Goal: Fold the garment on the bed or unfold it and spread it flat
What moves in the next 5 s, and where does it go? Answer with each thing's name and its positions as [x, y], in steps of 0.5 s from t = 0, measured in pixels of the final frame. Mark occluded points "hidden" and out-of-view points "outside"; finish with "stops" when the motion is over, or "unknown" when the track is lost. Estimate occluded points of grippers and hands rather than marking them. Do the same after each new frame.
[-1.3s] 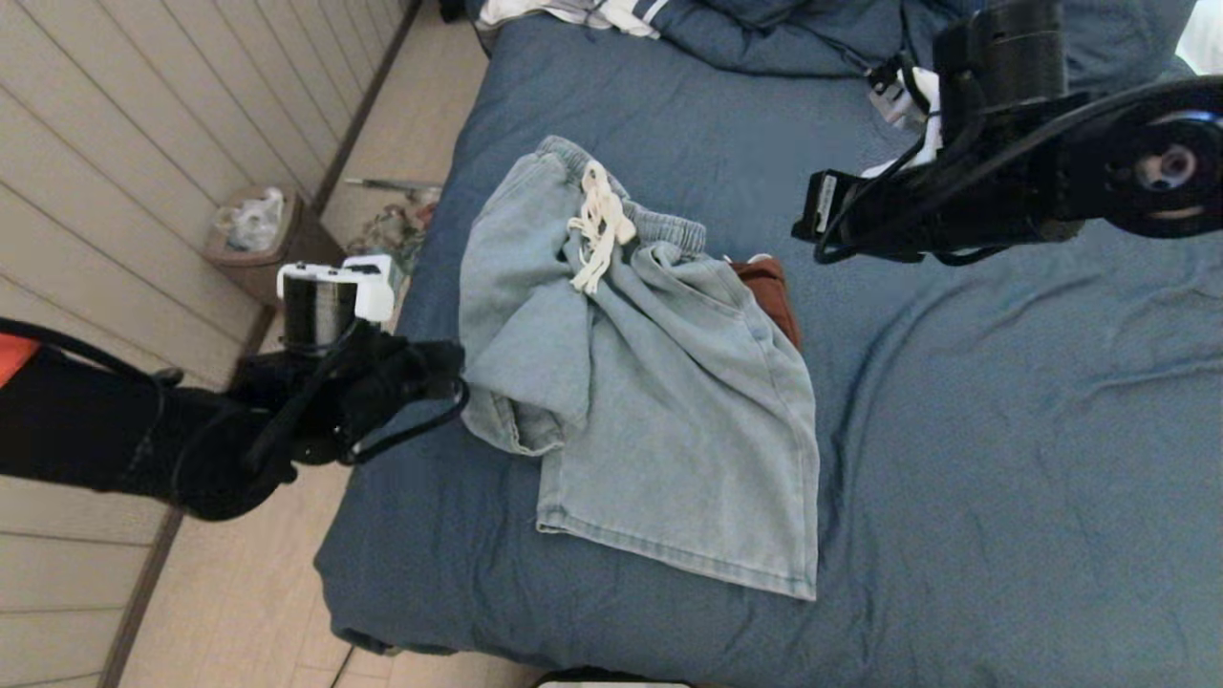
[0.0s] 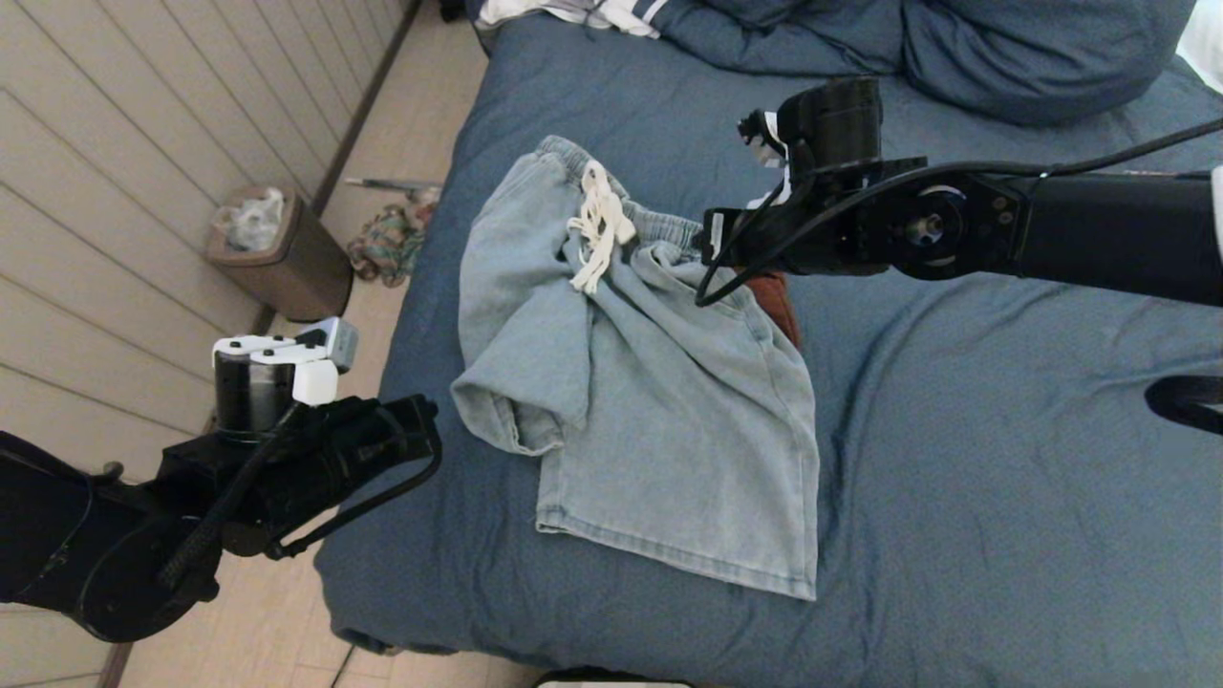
light blue denim shorts: [646, 376] [646, 376] [647, 374] [687, 363] [752, 346] [816, 330] [910, 335] [995, 350] [1037, 360] stops
robot's left gripper: [415, 416] [416, 421] [419, 427] [422, 433] [423, 438] [427, 447] [437, 447] [443, 459] [453, 469] [454, 470] [469, 483]
robot's right gripper: [729, 242] [711, 275] [712, 281] [788, 235] [941, 223] [1046, 246] [1176, 291] outside outside outside outside

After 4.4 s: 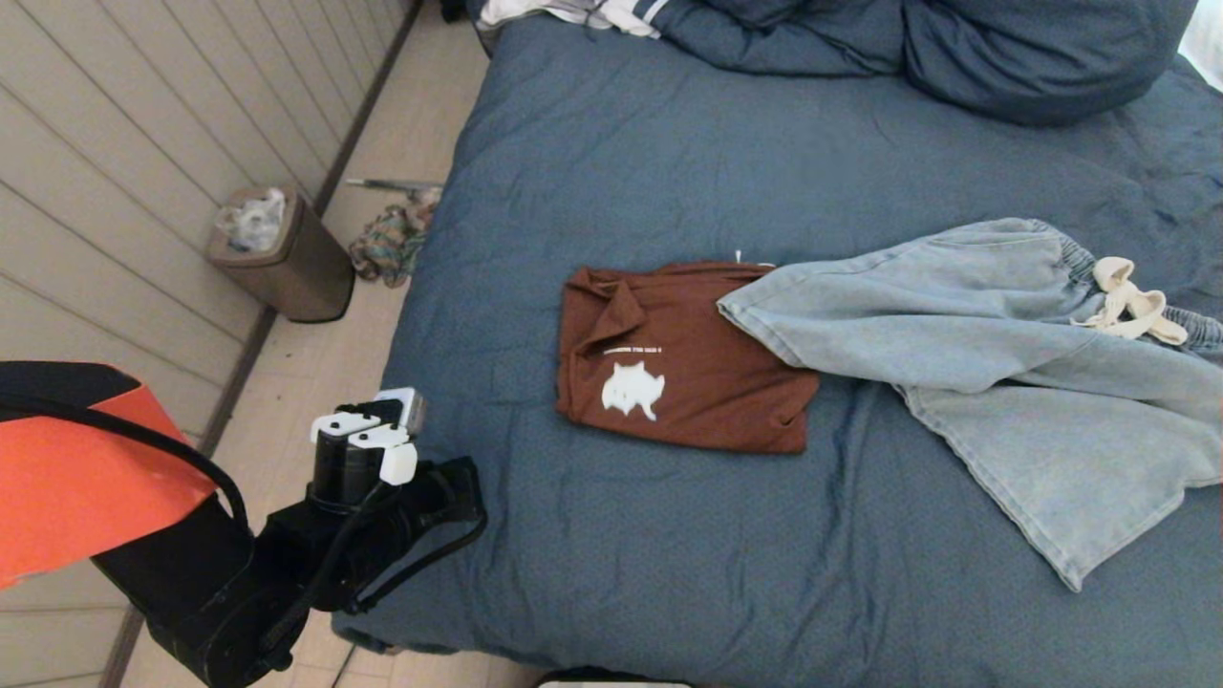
light blue denim shorts: [1043, 363] [1043, 363] [1043, 363] [1043, 363] [1043, 363] [1048, 365] [1068, 386] [1075, 396] [1083, 406] stops
robot's left gripper: [454, 471] [464, 476] [477, 493] [484, 502] [484, 503] [486, 507] [493, 508] [495, 514] stops
robot's right gripper: outside outside [1211, 538] [1133, 552] [1097, 555] [1098, 565] [1221, 636] outside stops

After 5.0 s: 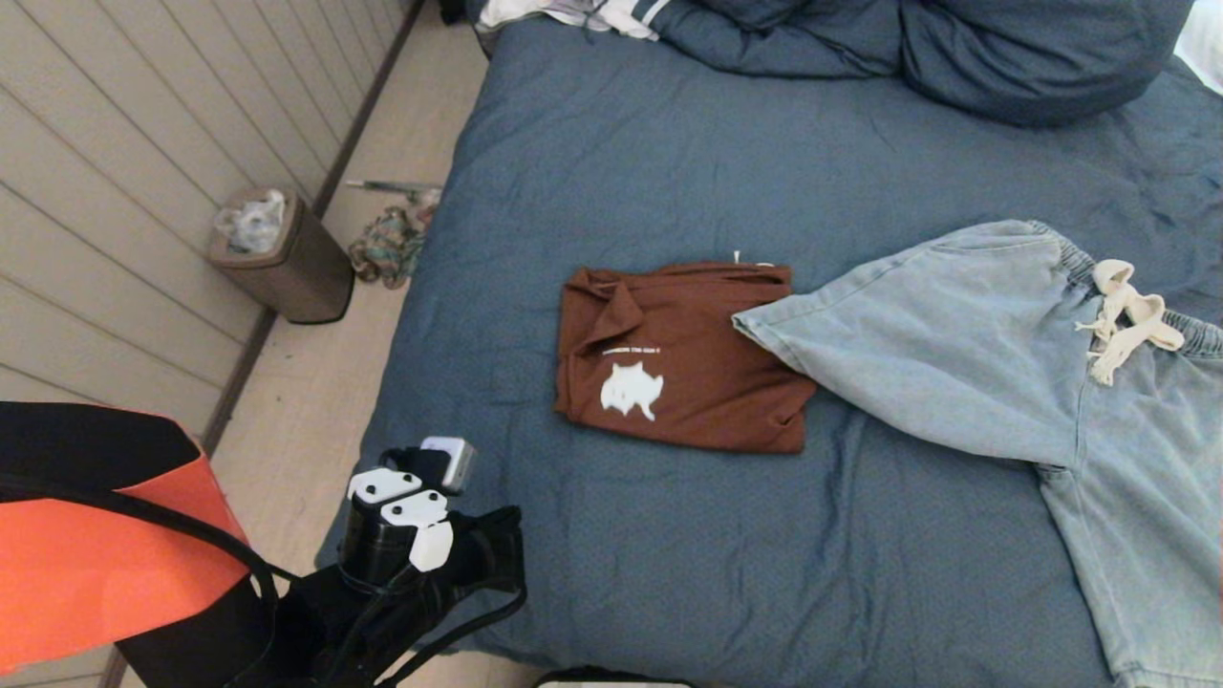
robot's left gripper: [500, 522] [501, 523] [507, 529] [500, 512] [458, 444] [189, 421] outside outside outside outside outside
robot's right gripper: outside [1139, 498] [983, 465] [937, 457] [905, 394] [902, 329] [934, 270] [955, 273] [945, 282] [912, 301] [901, 306]

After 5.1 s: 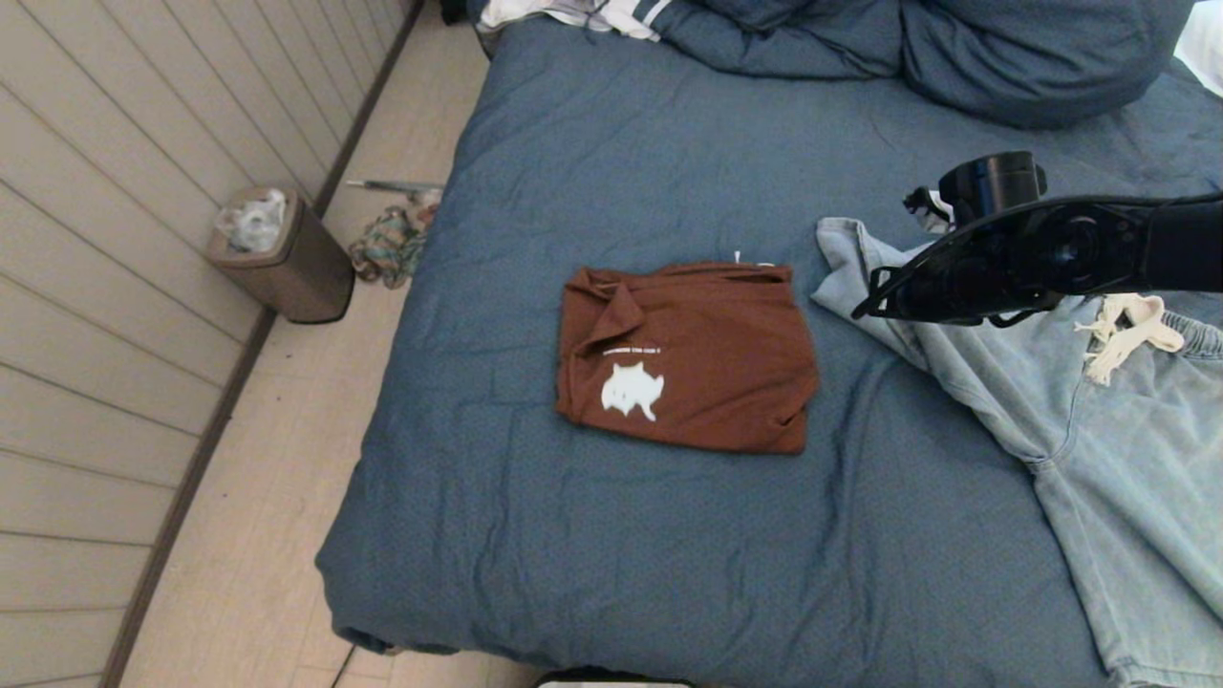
robot's right gripper: [900, 307] [897, 308] [897, 307] [936, 344] [970, 329] [1005, 300] [961, 295] [941, 332] [940, 333] [952, 333] [961, 330]

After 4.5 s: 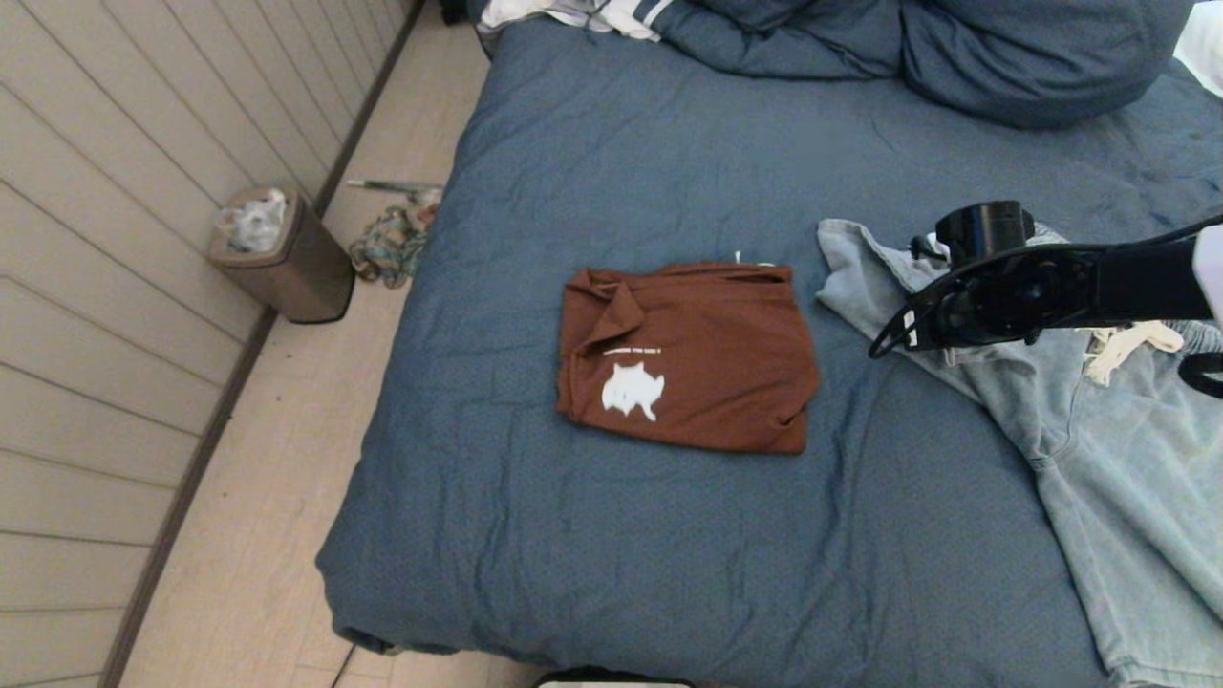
light blue denim shorts: [1103, 405] [1103, 405] [1103, 405] [1102, 409] [1098, 418] [1095, 426] stops
robot's right gripper: [953, 332] [961, 330] [974, 317] [978, 346] [992, 457] [1023, 507] [1009, 527] [981, 437] [928, 357] [922, 329] [915, 336]

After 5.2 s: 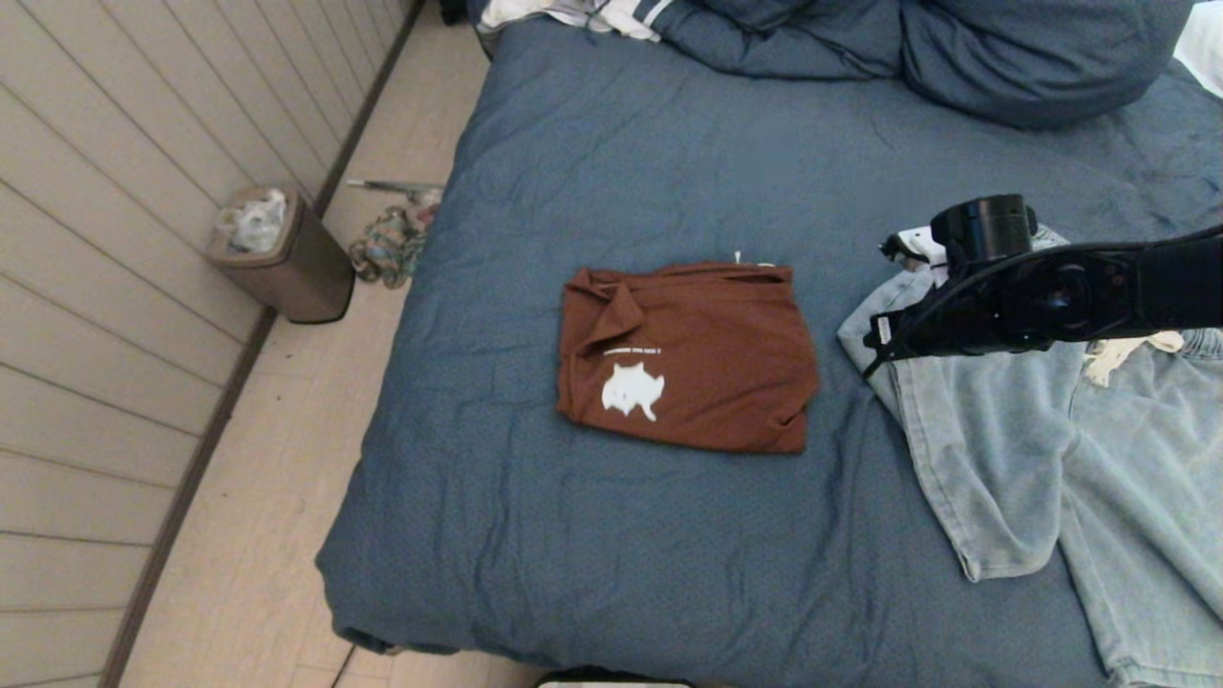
robot's right gripper: [912, 338] [908, 340] [929, 334] [940, 331] [948, 324] [909, 327] [871, 369] [852, 414] [825, 440] [817, 410] [838, 329]

